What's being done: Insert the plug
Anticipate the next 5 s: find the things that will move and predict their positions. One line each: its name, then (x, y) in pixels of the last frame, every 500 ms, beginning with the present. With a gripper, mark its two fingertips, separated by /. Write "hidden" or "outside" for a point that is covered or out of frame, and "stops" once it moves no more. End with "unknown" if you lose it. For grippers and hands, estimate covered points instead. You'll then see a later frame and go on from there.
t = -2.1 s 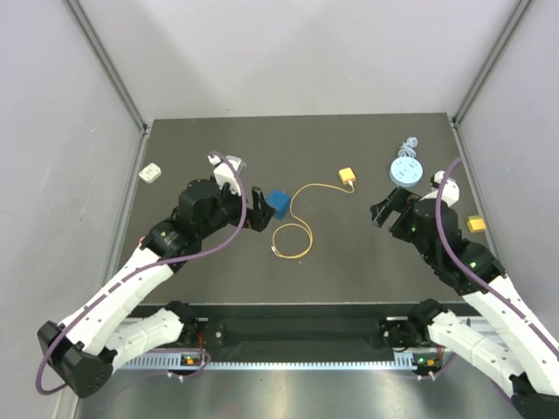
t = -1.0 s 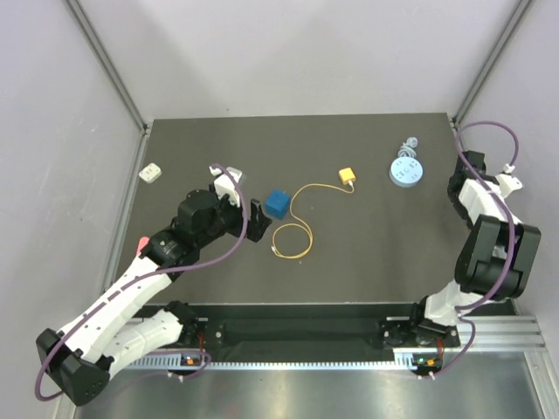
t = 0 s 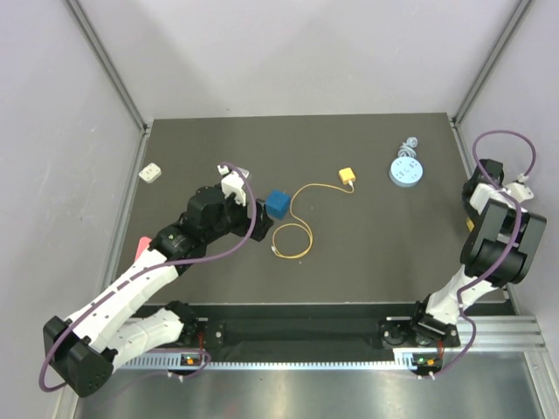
yellow plug adapter: (474, 223) (467, 219) (350, 227) (339, 230) (338, 230) (338, 230) (339, 231) (338, 230) (334, 216) (330, 225) (335, 217)
robot's left gripper: (246, 210)/(273, 221) (244, 208)/(271, 219) (258, 224)/(279, 226) (265, 220)/(282, 227) (306, 205)/(313, 224) (332, 222)/(333, 242) (337, 222)/(337, 240) (332, 228)/(334, 241) (332, 209)/(335, 225) (328, 218)/(331, 234) (319, 209)/(327, 241)
robot's right gripper: (476, 213)/(485, 230) (467, 214)/(474, 224) (344, 223)/(356, 225) (329, 226)/(355, 228) (383, 187)/(405, 200) (397, 196)/(414, 210) (395, 193)/(412, 206) (386, 199)/(401, 211) (344, 219)/(352, 222) (328, 221)/(334, 224) (328, 221)/(331, 222)

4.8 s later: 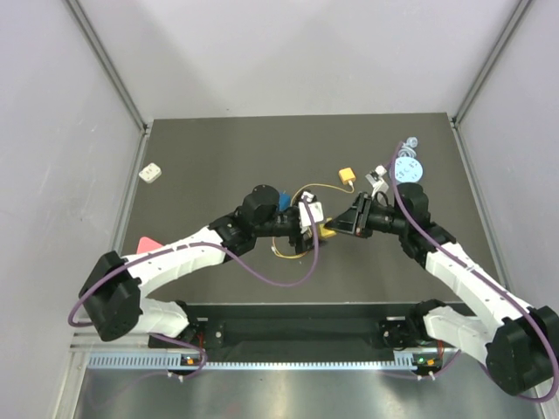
yellow plug adapter: (327, 229) (352, 193) (411, 167) (419, 168) stops
robot's left gripper: (323, 215)/(328, 241) (294, 199)/(313, 227) (253, 211)/(280, 231) (247, 210)/(275, 229) stops
robot's right gripper: (326, 225)/(329, 226) (354, 190)/(358, 191) (414, 162)/(420, 164) (421, 165)/(426, 168) (420, 165)/(425, 168) (418, 166)/(423, 169) (418, 168)/(423, 170) (418, 170)/(423, 173) (418, 171)/(423, 174) (417, 172)/(421, 174) (415, 168)/(420, 171)

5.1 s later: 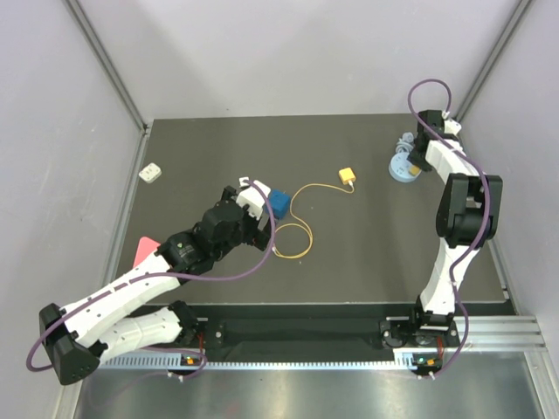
yellow corded charger: (347, 175) (347, 175) (347, 175) (347, 175) hidden hidden (328, 182) (315, 194) (307, 201) (307, 204) (312, 199)
yellow cable: (302, 223) (302, 223) (302, 223) (302, 223) (303, 223) (303, 224) (301, 230) (297, 245) (303, 267) (308, 268) (313, 261)
robot's left gripper: (244, 208)/(272, 226) (244, 208)/(272, 226) (245, 209)/(273, 227) (249, 212)/(276, 228) (262, 219)/(285, 234) (276, 207)/(298, 216) (263, 186)/(281, 186) (288, 193)/(300, 193) (294, 194)/(305, 194) (303, 200)/(308, 200) (309, 198)/(311, 197)
robot's right gripper: (415, 167)/(420, 170) (417, 169)/(422, 171) (412, 187)/(430, 194) (385, 165)/(408, 168) (343, 177)/(359, 175) (344, 180)/(353, 177) (344, 175)/(354, 170) (312, 200)/(320, 190) (307, 207)/(315, 197) (306, 210)/(313, 200) (310, 205)/(331, 187)

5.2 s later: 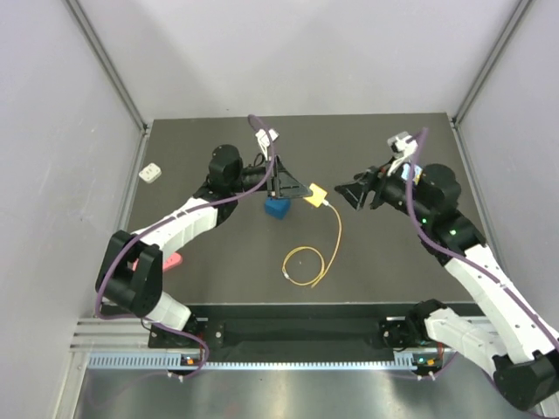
yellow corded charger: (315, 195) (315, 180) (314, 171) (314, 170) (343, 159) (389, 166) (407, 164) stops
yellow cable: (315, 256) (315, 249) (314, 249) (314, 249) (320, 245) (336, 236) (347, 227) stops
robot's left gripper: (311, 193)/(312, 192) (310, 172)/(308, 171) (312, 169)/(309, 168) (312, 168)/(310, 167) (305, 180)/(308, 177) (257, 186)/(282, 189) (234, 201)/(263, 200) stops
robot's right gripper: (335, 186)/(353, 176) (332, 175)/(338, 172) (322, 171)/(325, 170) (316, 169)/(317, 169) (336, 163)/(339, 164) (400, 169)/(406, 173) (408, 159)/(413, 162) (399, 163)/(404, 166) (401, 164)/(406, 167) stops

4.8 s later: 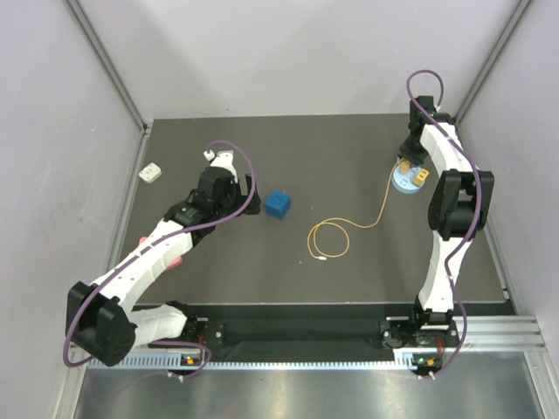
robot's left gripper: (230, 202)/(259, 201) (231, 203)/(260, 201) (231, 203)/(260, 202) (231, 203)/(260, 201) (231, 202)/(260, 201) (230, 202)/(259, 201) (229, 201)/(258, 200) (227, 200)/(256, 198) (223, 204)/(253, 201) (182, 185)/(207, 168) (153, 182)/(173, 162)
robot's right gripper: (406, 163)/(411, 167) (402, 163)/(407, 166) (402, 164)/(407, 167) (401, 166)/(406, 169) (401, 166)/(406, 169) (401, 167)/(406, 170) (402, 167)/(407, 170) (401, 165)/(410, 171) (400, 156)/(423, 169) (377, 168)/(405, 180) (345, 187)/(373, 193)

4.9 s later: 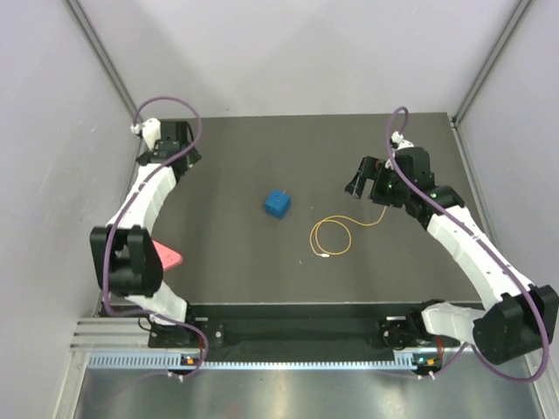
white plug adapter: hidden (150, 173) (150, 173) (158, 173) (200, 172) (256, 171) (275, 169) (278, 168) (299, 171) (307, 192) (301, 213)
robot's left gripper: (162, 179)/(185, 160) (143, 180)/(162, 162) (141, 184)/(158, 167) (142, 180)/(154, 167) (184, 182)/(195, 167) (259, 174)/(268, 157) (276, 179)/(282, 160) (275, 178)/(281, 161) (274, 182)/(285, 166) (281, 181)/(290, 188) (294, 195)/(295, 201)
robot's right gripper: (347, 189)/(374, 195) (339, 186)/(365, 191) (335, 188)/(361, 192) (336, 188)/(363, 192) (323, 198)/(348, 201) (262, 187)/(287, 187) (275, 177)/(283, 178) (277, 176)/(280, 176) (297, 171)/(301, 171) (303, 201)/(305, 199) (298, 223)/(300, 221)

